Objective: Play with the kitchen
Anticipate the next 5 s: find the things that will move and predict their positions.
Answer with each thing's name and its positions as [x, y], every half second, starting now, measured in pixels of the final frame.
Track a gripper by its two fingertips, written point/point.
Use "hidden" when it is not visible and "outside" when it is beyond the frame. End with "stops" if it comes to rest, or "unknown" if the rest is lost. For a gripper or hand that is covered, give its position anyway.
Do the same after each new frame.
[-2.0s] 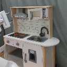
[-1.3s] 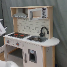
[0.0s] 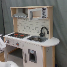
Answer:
gripper: [3, 35]/[7, 40] [5, 38]/[8, 43] [7, 40]/[10, 45] [11, 41]/[14, 46] [13, 41]/[16, 46] [14, 38]/[17, 44] [14, 38]/[18, 43] [14, 39]/[18, 44] [14, 40]/[18, 45] [14, 40]/[18, 45] [14, 41]/[18, 45]

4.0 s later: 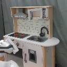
gripper: [14, 40]/[18, 45] [14, 40]/[18, 45] [14, 41]/[18, 45] [15, 41]/[19, 46] [17, 41]/[20, 46] [17, 41]/[20, 46] [17, 42]/[20, 47] [17, 41]/[19, 47] [18, 44]/[18, 44] stops

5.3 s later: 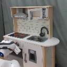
gripper: [18, 44]/[18, 44] [18, 44]/[18, 44] [18, 44]/[18, 44] [18, 44]/[18, 44] [18, 44]/[18, 44] [17, 44]/[19, 44] [15, 41]/[20, 42] [12, 38]/[17, 40] [10, 33]/[15, 34] [8, 27]/[14, 28] [6, 22]/[12, 24]

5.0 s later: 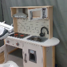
gripper: [6, 22]/[12, 24] [5, 19]/[11, 21] [4, 17]/[10, 19] [4, 15]/[10, 18] [4, 13]/[9, 17] [4, 12]/[10, 16] [5, 10]/[10, 15] [5, 9]/[10, 15] [6, 8]/[10, 15] [8, 8]/[11, 16] [11, 9]/[13, 18]

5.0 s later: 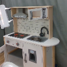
gripper: [11, 9]/[13, 18] [16, 11]/[18, 20] [19, 10]/[20, 19] [20, 14]/[20, 14] [22, 14]/[22, 14] [24, 14]/[24, 14] [26, 13]/[26, 13] [28, 12]/[28, 12] [31, 12]/[31, 12] [33, 12]/[33, 12] [37, 16]/[37, 16]

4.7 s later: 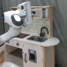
white toy microwave door: [38, 14] [38, 14] [38, 14] [37, 14] [37, 14] [36, 14] [36, 13] [36, 13] [36, 13] [37, 13] [38, 13]
gripper: [35, 13]/[35, 13] [37, 17]/[37, 17] [38, 18]/[38, 18] [35, 17]/[35, 17] [34, 16]/[34, 16] [32, 15]/[32, 15] [31, 14]/[31, 14] [30, 13]/[30, 13] [29, 13]/[29, 13] [29, 13]/[29, 13] [31, 13]/[31, 13]

